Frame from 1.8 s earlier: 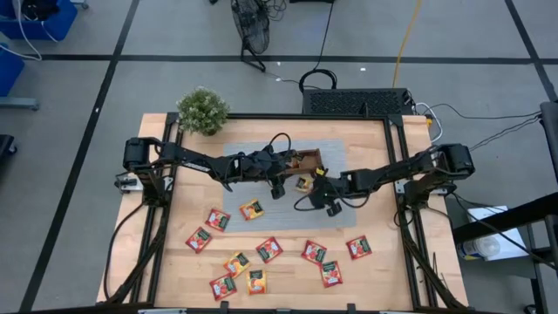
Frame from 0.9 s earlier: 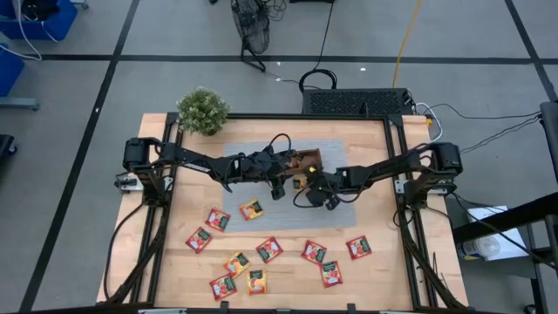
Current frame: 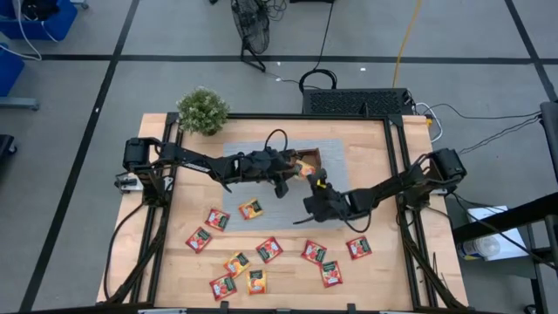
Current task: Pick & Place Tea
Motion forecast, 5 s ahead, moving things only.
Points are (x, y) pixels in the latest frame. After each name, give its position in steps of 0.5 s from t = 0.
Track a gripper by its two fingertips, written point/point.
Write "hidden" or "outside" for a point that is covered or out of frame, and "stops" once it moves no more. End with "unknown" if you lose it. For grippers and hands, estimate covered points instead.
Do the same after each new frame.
yellow tea bag: (304, 169) (304, 169) (304, 168) (297, 169) (286, 168) (284, 167) (285, 167) (286, 166) (286, 165) (286, 163) (291, 158)
robot's left gripper: (294, 167)/(297, 173) (296, 161)/(300, 166) (298, 170)/(300, 174) (294, 166)/(294, 166) (280, 171)/(280, 172) (279, 173)/(279, 173) (281, 172)/(281, 172) (283, 170)/(283, 170) stops
robot's right gripper: (307, 176)/(307, 176) (307, 175)/(307, 175) (306, 174)/(306, 174) (299, 192)/(299, 192) (293, 181)/(294, 176) (284, 173)/(286, 163) (282, 171)/(282, 170) (285, 171)/(285, 171) (287, 174)/(288, 164) (284, 172)/(284, 167) (290, 162)/(290, 162)

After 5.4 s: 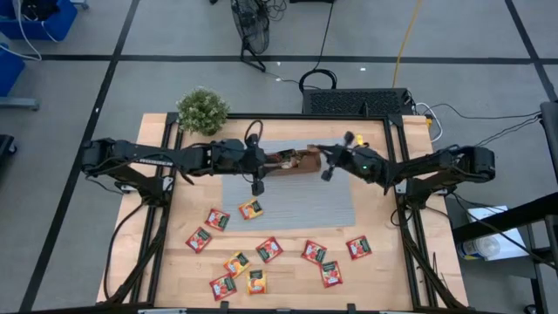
robot's right gripper: (316, 145)/(316, 145) (305, 147)/(305, 147) (308, 147)/(308, 147) (306, 149)/(308, 146) (305, 144)/(307, 140) (305, 159)/(305, 159) (306, 165)/(306, 165) (306, 167)/(306, 167) (306, 157)/(306, 157) (306, 159)/(306, 159) (320, 170)/(320, 170)

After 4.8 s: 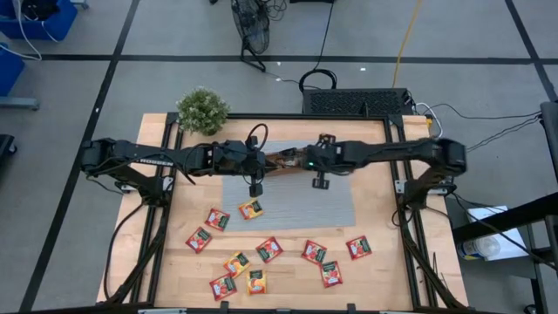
yellow tea bag: (251, 209) (251, 209) (251, 209) (251, 209) (251, 209) (253, 210) (255, 210) (255, 213) (259, 216) stops
robot's left gripper: (278, 166)/(279, 168) (279, 165)/(279, 168) (281, 165)/(281, 167) (245, 195)/(245, 196) (239, 203)/(243, 211) (242, 207)/(248, 216) (241, 207)/(246, 216) (241, 209)/(241, 210) (246, 201)/(246, 201) (249, 207)/(251, 219) (250, 205)/(250, 220)
robot's right gripper: (314, 161)/(314, 161) (315, 197)/(315, 197) (320, 200)/(320, 200) stops

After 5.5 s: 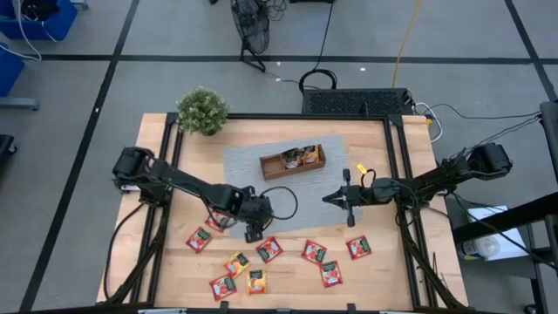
yellow tea bag: (261, 216) hidden hidden hidden hidden hidden hidden hidden hidden (293, 176) (293, 173)
robot's left gripper: (260, 210)/(263, 224) (257, 216)/(259, 229) (256, 216)/(257, 221) (257, 215)/(257, 215) (261, 213)/(261, 214) (248, 205)/(254, 216) (245, 206)/(251, 217) (251, 211)/(251, 212) (287, 185)/(287, 185) (290, 172)/(290, 173) (290, 173)/(290, 174)
robot's right gripper: (321, 199)/(321, 199) (321, 199)/(321, 199) (321, 199)/(321, 199) (321, 199)/(321, 199) (321, 199)/(321, 199) (321, 199)/(321, 199) (321, 199)/(321, 199) (321, 199)/(321, 199) (315, 189)/(315, 188) (294, 186)/(295, 177) (293, 176)/(293, 175)

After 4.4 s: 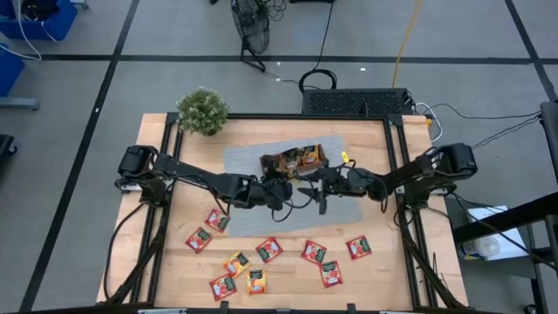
yellow tea bag: (293, 176) (293, 174) (294, 171) (308, 156) (313, 154) (312, 156) (311, 154) (310, 153) (310, 153) hidden hidden
robot's left gripper: (290, 173)/(290, 173) (290, 173)/(290, 174) (290, 176)/(290, 177) (288, 184)/(288, 186) (280, 178)/(280, 180) (276, 181)/(276, 183) stops
robot's right gripper: (296, 188)/(298, 179) (292, 178)/(293, 173) (296, 169)/(296, 169) (311, 155)/(311, 155) (316, 149)/(316, 149) (311, 152)/(311, 152) (315, 144)/(315, 143) (312, 146)/(312, 144) (317, 132)/(318, 128) (316, 152)/(316, 152) (314, 157)/(314, 157)

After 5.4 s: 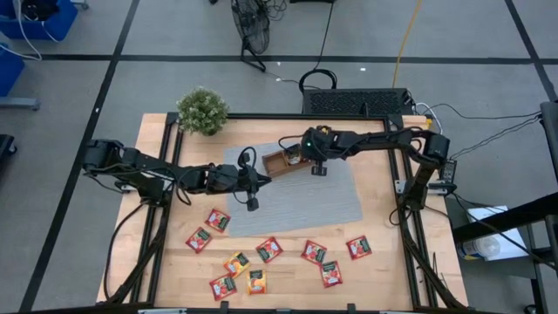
yellow tea bag: (236, 264) (236, 264) (236, 264) (236, 264) (236, 264) (236, 264) (236, 264) (237, 265) (239, 267) (247, 271) (248, 271)
robot's left gripper: (273, 179)/(273, 181) (272, 180)/(272, 181) (272, 180)/(272, 181) (272, 180)/(272, 181) (272, 180)/(272, 181) (263, 200)/(263, 202) (245, 239)/(247, 252) (228, 264)/(233, 273) (227, 260)/(234, 273) (235, 267)/(243, 280) (235, 264)/(240, 271)
robot's right gripper: (312, 153)/(312, 153) (311, 161)/(311, 161) (311, 167)/(311, 167) (313, 164)/(313, 164) (313, 156)/(313, 156) (317, 160)/(317, 160) (317, 176)/(317, 176) (322, 178)/(322, 178) stops

